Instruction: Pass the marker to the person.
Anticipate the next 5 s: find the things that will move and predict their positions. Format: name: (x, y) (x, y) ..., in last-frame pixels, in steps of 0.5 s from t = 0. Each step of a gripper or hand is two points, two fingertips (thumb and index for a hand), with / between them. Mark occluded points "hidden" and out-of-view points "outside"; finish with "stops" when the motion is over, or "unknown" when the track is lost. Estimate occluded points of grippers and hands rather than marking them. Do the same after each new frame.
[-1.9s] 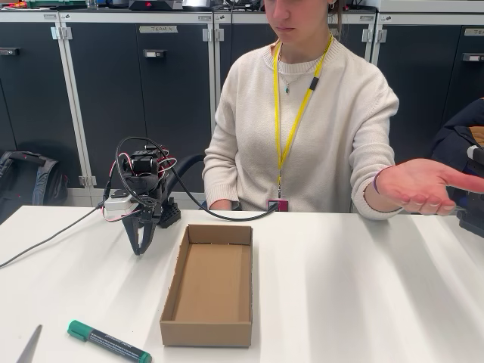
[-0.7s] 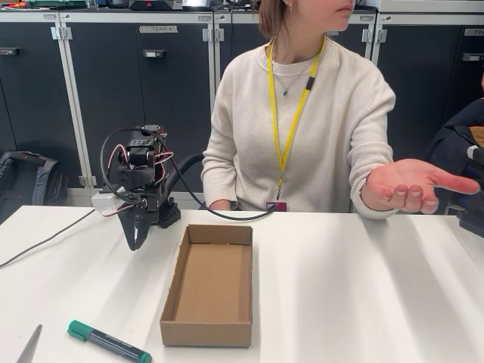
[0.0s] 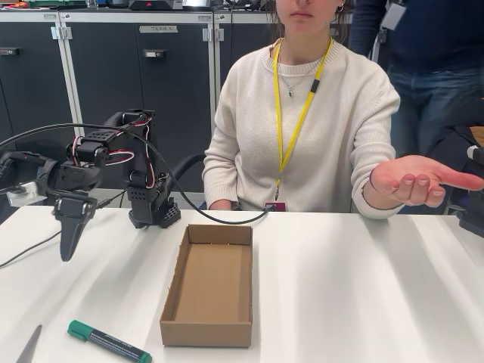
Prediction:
green-capped marker: (109, 342) (109, 342) (109, 342) (109, 342) (109, 342) (110, 342) (111, 343) (115, 338) (115, 334) (115, 335) (117, 328)
hand of seated person on the right: (482, 184)/(439, 193) (482, 182)/(439, 190) (482, 180)/(439, 189) (482, 179)/(439, 186) (482, 177)/(441, 183) (482, 176)/(444, 180) (482, 176)/(448, 178) (476, 189)/(436, 193) (469, 188)/(427, 193) (436, 190)/(385, 198) (410, 185)/(353, 194)
gripper: (66, 264)/(65, 264) (89, 278)/(85, 283) (82, 295)/(75, 304) (89, 298)/(77, 311) (81, 312)/(66, 325) (91, 321)/(77, 337) (91, 326)/(75, 343) (89, 331)/(83, 337) (91, 327)/(85, 334) (93, 330)/(82, 344) (98, 324)/(95, 330)

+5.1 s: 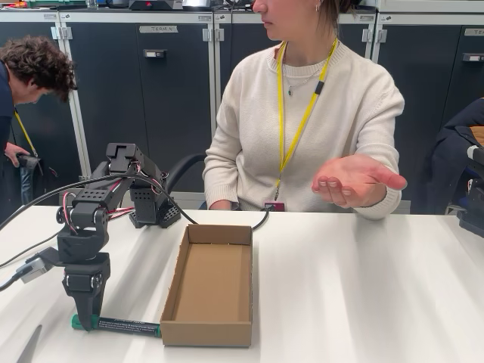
green-capped marker: (117, 326) (124, 308) (133, 302) (126, 296) (92, 292) (70, 253) (179, 197) (229, 160) (258, 140) (279, 138) (313, 157)
open cardboard box: (209, 286) (213, 286) (220, 283) (217, 282) (209, 287) stops
hand of seated person on the left: outside outside outside (257, 211)/(250, 226) (259, 278)/(246, 283) (294, 233)/(266, 241) (264, 185)/(275, 203) outside outside outside outside
hand of seated person on the right: (405, 184)/(347, 192) (395, 186)/(334, 195) (400, 183)/(341, 192) (408, 183)/(349, 191) (417, 181)/(361, 187) (408, 186)/(349, 195) (406, 185)/(347, 193) (402, 183)/(344, 194) (395, 185)/(336, 197) (386, 188)/(325, 200) (379, 186)/(318, 198)
gripper: (99, 322)/(96, 328) (108, 296)/(106, 301) (123, 291)/(122, 295) (108, 293)/(105, 298) (70, 286)/(65, 290) (47, 245)/(43, 244) (164, 194)/(169, 189) (226, 150)/(233, 144) (248, 125)/(254, 117) (267, 132)/(270, 122) (300, 172)/(302, 165)

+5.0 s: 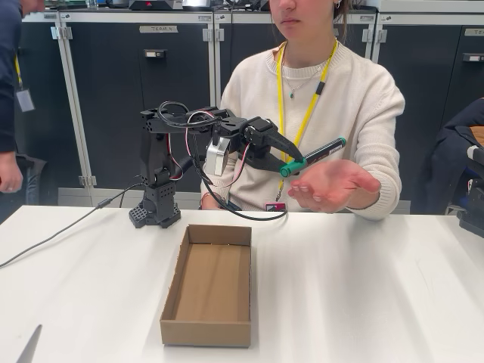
green-capped marker: (313, 157) (300, 186) (300, 188) (300, 194) (302, 197) (306, 194) (309, 179) (312, 158) (313, 165) (304, 187) (249, 245)
hand of seated person on the right: (379, 186)/(318, 198) (379, 190)/(318, 203) (379, 190)/(318, 204) (380, 194)/(320, 209) (380, 197)/(321, 215) (383, 195)/(324, 211) (384, 182)/(327, 195) (384, 162)/(329, 172) (342, 164)/(317, 178) (293, 190)/(297, 208) (263, 294)/(264, 297)
gripper: (300, 172)/(302, 165) (285, 202)/(287, 193) (291, 199)/(298, 175) (288, 217)/(303, 192) (280, 202)/(295, 176) (242, 186)/(258, 163) (190, 181)/(209, 159) (180, 182)/(199, 160) (176, 186)/(194, 165) (178, 186)/(196, 165) (179, 187)/(197, 168)

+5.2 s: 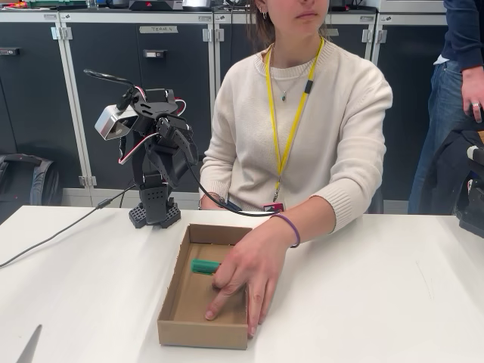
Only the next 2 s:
green-capped marker: (228, 268) (223, 268) (225, 262) (253, 232) (270, 213)
hand of seated person on the right: (250, 336)/(251, 333) (258, 298)/(241, 317) (263, 261)/(234, 297) (254, 226)/(238, 264) (248, 206)/(240, 244)

